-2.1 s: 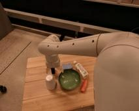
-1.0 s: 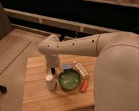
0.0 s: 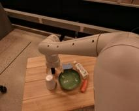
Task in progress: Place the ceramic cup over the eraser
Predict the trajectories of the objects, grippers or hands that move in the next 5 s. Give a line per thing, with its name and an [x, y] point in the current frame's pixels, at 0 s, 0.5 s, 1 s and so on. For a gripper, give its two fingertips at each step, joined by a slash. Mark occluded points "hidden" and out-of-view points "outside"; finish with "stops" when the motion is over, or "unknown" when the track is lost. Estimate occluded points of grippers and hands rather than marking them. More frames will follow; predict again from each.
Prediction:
white ceramic cup: [51, 82] [51, 82] [51, 82] [51, 82] [50, 83] [48, 82] [44, 79] [42, 69] [45, 57] [49, 52] [53, 57]
robot's right gripper: [48, 73]/[62, 71] [45, 75]/[59, 72] [44, 77]/[57, 73] [42, 80]/[54, 75] [41, 83]/[53, 78] [46, 81]/[50, 80] [44, 77]/[45, 77] [37, 68]/[38, 67] [38, 53]/[39, 53] [50, 47]/[51, 47] [54, 54]/[55, 54]

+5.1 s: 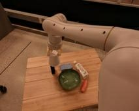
white ceramic cup: [54, 59] [52, 59] [51, 58] [53, 57] [53, 56] [52, 58] [51, 61] [52, 64] [52, 66] [52, 68] [52, 68]
robot's right gripper: [54, 55]/[55, 55] [53, 55]/[54, 55] [51, 55]/[52, 54] [52, 54]/[53, 54] [54, 52]/[55, 51] [52, 54]/[53, 54] [51, 57]/[52, 56] [52, 60]/[53, 60] [51, 61]/[52, 61] [52, 64]/[52, 64] [52, 65]/[53, 64]

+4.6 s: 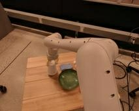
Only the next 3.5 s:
robot's right gripper: [52, 64]/[53, 64] [52, 65]/[53, 64] [52, 65]/[53, 64] [52, 65]/[53, 64] [52, 65]/[53, 64] [52, 65]/[53, 64] [50, 65]/[54, 64] [46, 66]/[58, 63]

